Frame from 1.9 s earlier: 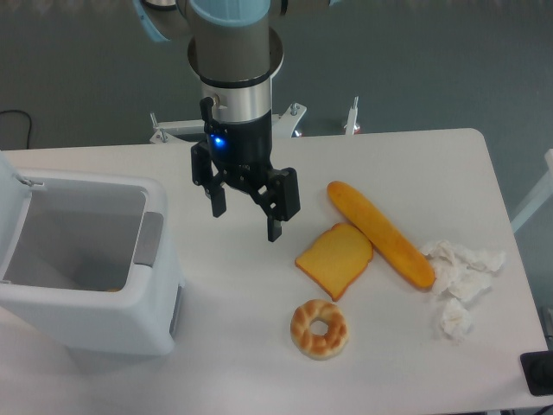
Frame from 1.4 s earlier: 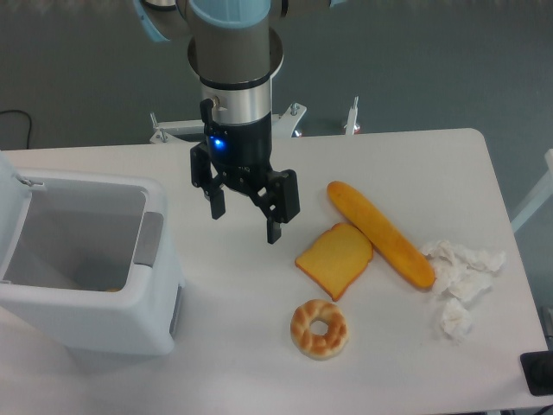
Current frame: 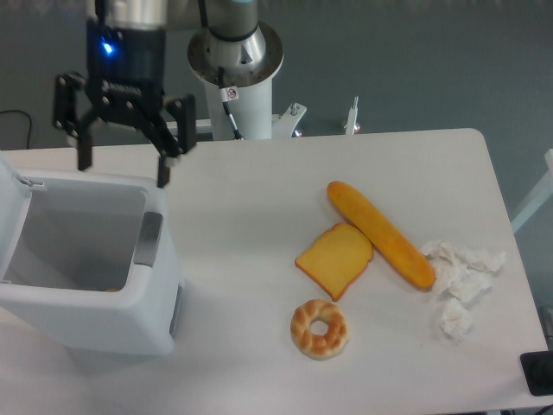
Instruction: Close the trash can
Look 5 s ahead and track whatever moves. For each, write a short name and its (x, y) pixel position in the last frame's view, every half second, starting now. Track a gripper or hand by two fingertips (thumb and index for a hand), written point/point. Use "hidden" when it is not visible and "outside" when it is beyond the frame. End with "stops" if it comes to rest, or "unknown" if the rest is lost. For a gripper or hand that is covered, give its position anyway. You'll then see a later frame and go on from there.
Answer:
white trash can lid: (9, 212) (9, 212) (9, 212) (9, 212) (9, 212) (9, 212) (9, 212) (9, 212) (9, 211) (9, 204) (22, 207)
gripper: (156, 181)/(83, 166) (70, 118)/outside outside outside outside outside outside outside outside outside outside

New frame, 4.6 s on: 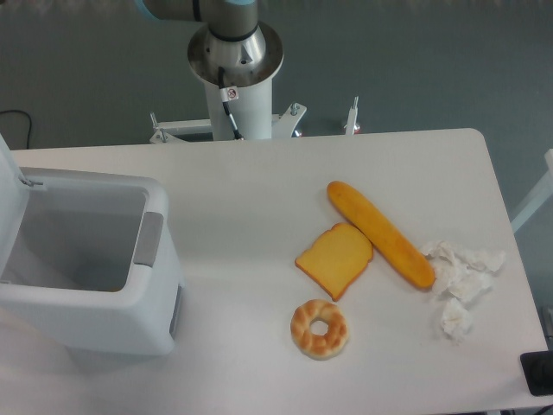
white trash can lid: (10, 203) (24, 208) (38, 215) (47, 221) (54, 226) (59, 228) (63, 229) (64, 230) (66, 231) stops
gripper: outside outside (31, 199)/outside (56, 209)/outside (72, 215)/(9, 179) (83, 221)/(21, 185) (93, 223)/(32, 189) (98, 227)/(37, 193) (102, 231)/(42, 197) (104, 233)/(44, 199) (108, 234)/(48, 201)

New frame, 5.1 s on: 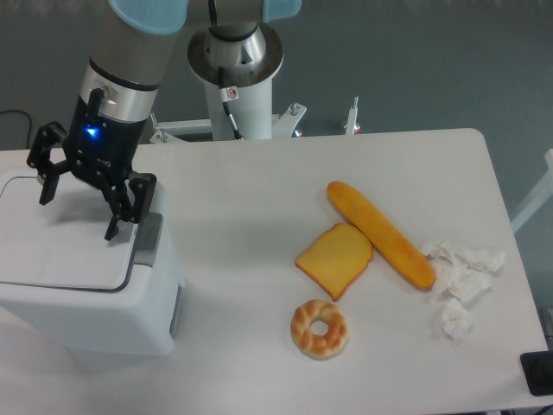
gripper: (109, 234)/(49, 201) (109, 235)/(49, 202) (115, 235)/(54, 204) (118, 236)/(58, 204) (121, 236)/(61, 204) (121, 235)/(61, 204) (120, 236)/(61, 205) (121, 236)/(62, 205) (121, 236)/(62, 205) (122, 236)/(63, 205) (144, 230)/(81, 201)

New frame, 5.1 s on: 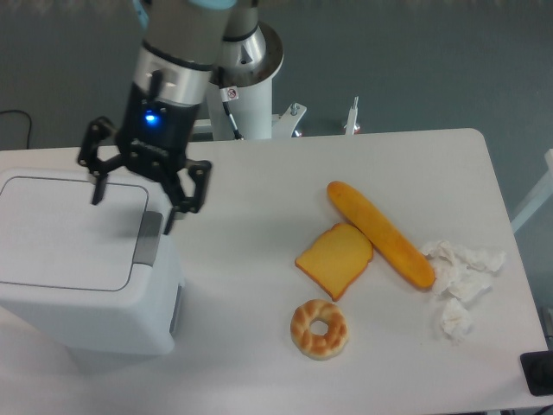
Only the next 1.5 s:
human hand: outside outside (73, 301)/(98, 239) (64, 290)/(105, 224)
gripper: (160, 228)/(95, 200) (280, 222)/(214, 203) (380, 197)/(316, 187) (442, 150)/(384, 137)

